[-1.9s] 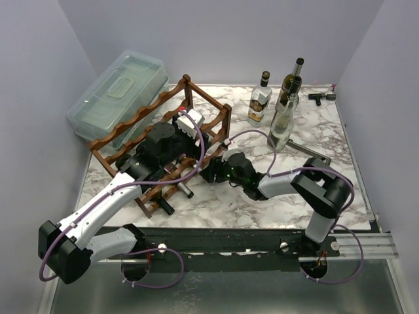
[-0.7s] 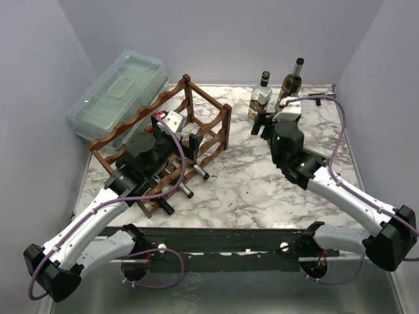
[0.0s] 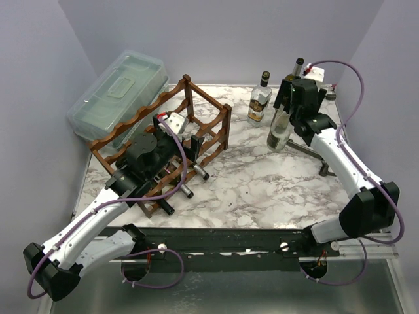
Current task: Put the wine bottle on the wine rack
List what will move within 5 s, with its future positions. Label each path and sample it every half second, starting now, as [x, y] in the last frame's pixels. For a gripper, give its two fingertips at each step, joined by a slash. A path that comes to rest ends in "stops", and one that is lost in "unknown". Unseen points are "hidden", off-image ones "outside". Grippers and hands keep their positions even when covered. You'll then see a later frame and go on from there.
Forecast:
clear glass wine bottle: [282, 126] [281, 129] [278, 139] [271, 156] [266, 170] [267, 177] [266, 178] [263, 178] [256, 179] [247, 181] [236, 184]
robot's left gripper: [180, 122]/[203, 136] [180, 123]/[203, 137] [179, 123]/[203, 137] [182, 123]/[205, 139] [197, 119]/[218, 136] [256, 156]/[268, 182] [263, 165]/[273, 189] [261, 163]/[270, 186] [257, 164]/[263, 184] [243, 170]/[242, 190] [234, 170]/[232, 190]
robot's right gripper: [283, 97]/[307, 104] [283, 109]/[295, 111] [285, 121]/[294, 122] [281, 137]/[289, 139] [282, 154]/[288, 156] [286, 159]/[292, 162] [282, 161]/[288, 164] [285, 159]/[289, 161] [283, 161]/[292, 165] [285, 159]/[301, 161] [263, 179]/[277, 177]

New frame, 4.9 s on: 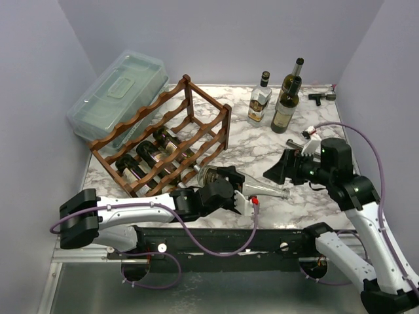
clear glass wine bottle: [237, 183] [233, 189] [231, 191] [233, 191] [244, 186] [246, 180] [241, 172] [239, 170] [234, 169] [229, 167] [220, 159]
robot's left gripper: [235, 168]/[234, 189] [232, 175]/[230, 195] [230, 177]/[227, 197] [231, 178]/[228, 199] [235, 174]/[235, 198] [205, 124]/[227, 146] [188, 113]/[213, 127] [192, 122]/[211, 132] [202, 127]/[211, 132] stops
robot's right gripper: [265, 174]/[281, 173] [252, 197]/[263, 193] [247, 208]/[254, 204] [250, 208]/[255, 205] [256, 206]/[263, 205] [254, 200]/[261, 200] [248, 191]/[255, 190] [247, 193]/[254, 192] [241, 189]/[248, 188] [237, 187]/[243, 185] [232, 182]/[238, 180]

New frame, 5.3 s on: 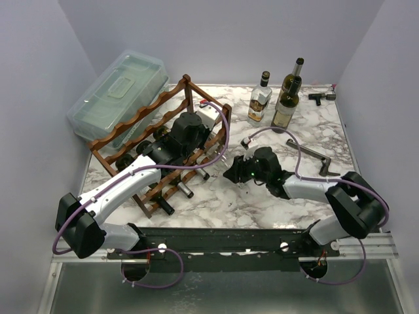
clear glass wine bottle: [209, 147] [199, 139] [199, 139] [199, 139] [199, 139] [199, 139] [199, 139] [196, 136] stops
robot's right gripper: [224, 173]/[230, 171] [215, 160]/[222, 157] [212, 151]/[224, 146] [224, 159]/[236, 157] [223, 165]/[232, 162] [226, 164]/[228, 164] [224, 166]/[227, 165] [220, 164]/[223, 163] [217, 161]/[221, 160] [217, 161]/[224, 160] [226, 154]/[238, 153]

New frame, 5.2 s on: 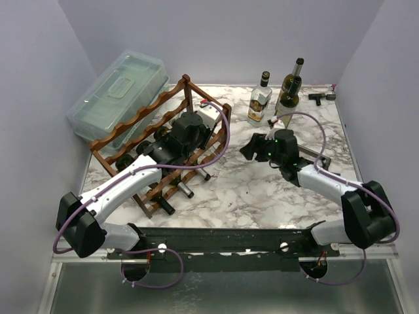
green wine bottle: [285, 110] [285, 110] [285, 110] [285, 112] [276, 143] [259, 156] [245, 167] [235, 163] [228, 174] [227, 187] [227, 191]
robot's left gripper: [203, 128]/[210, 132] [199, 127]/[220, 140] [196, 125]/[219, 138] [194, 123]/[217, 136] [196, 117]/[219, 132] [240, 145]/[253, 168] [238, 156]/[253, 176] [232, 154]/[244, 172] [222, 168]/[224, 189] [228, 176]/[226, 197] [227, 181]/[223, 201]
robot's right gripper: [242, 149]/[254, 149] [280, 93]/[297, 99] [289, 79]/[305, 84] [292, 94]/[299, 95] [289, 123]/[296, 125] [269, 145]/[273, 147] [268, 143]/[272, 145] [266, 146]/[271, 147] [260, 166]/[272, 165] [248, 201]/[255, 198] [246, 211]/[252, 208]

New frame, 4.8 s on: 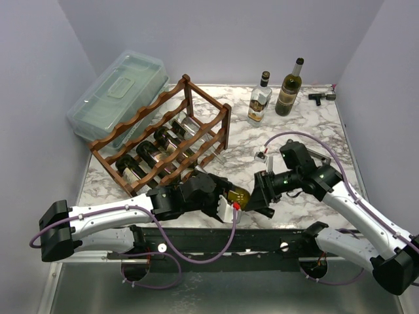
green wine bottle: [227, 191] [227, 192] [227, 191] [229, 188] [244, 179] [248, 172] [245, 164] [242, 157] [240, 152] [235, 149] [233, 147]
robot's left gripper: [228, 181]/[224, 201] [227, 181]/[223, 201] [226, 180]/[223, 201] [228, 177]/[226, 198] [215, 138]/[231, 164] [197, 123]/[221, 137] [192, 121]/[210, 129] [197, 125]/[208, 129] [202, 128]/[206, 130] stops
robot's right gripper: [245, 208]/[252, 205] [246, 212]/[250, 209] [246, 211]/[251, 209] [249, 208]/[252, 207] [258, 201]/[262, 200] [260, 195]/[265, 194] [260, 194]/[265, 193] [254, 183]/[259, 181] [251, 177]/[256, 176] [248, 175]/[252, 174] [245, 171]/[250, 170]

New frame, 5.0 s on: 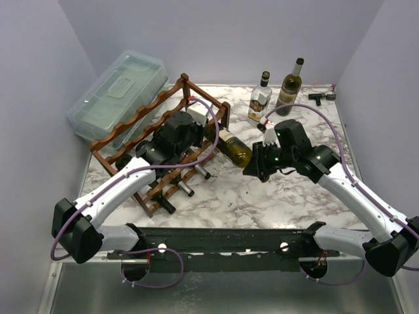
green wine bottle: [233, 147] [215, 135] [198, 124] [194, 120] [194, 120] [193, 120] [192, 120] [192, 120] [192, 120] [192, 120] [196, 121]
robot's right gripper: [245, 171]/[250, 170] [226, 159]/[231, 156] [216, 147]/[219, 144] [211, 141]/[215, 138] [210, 142]/[214, 139] [208, 141]/[212, 138] [202, 142]/[215, 134] [215, 145]/[229, 138] [221, 148]/[228, 146] [216, 147]/[223, 146] [213, 144]/[223, 143]

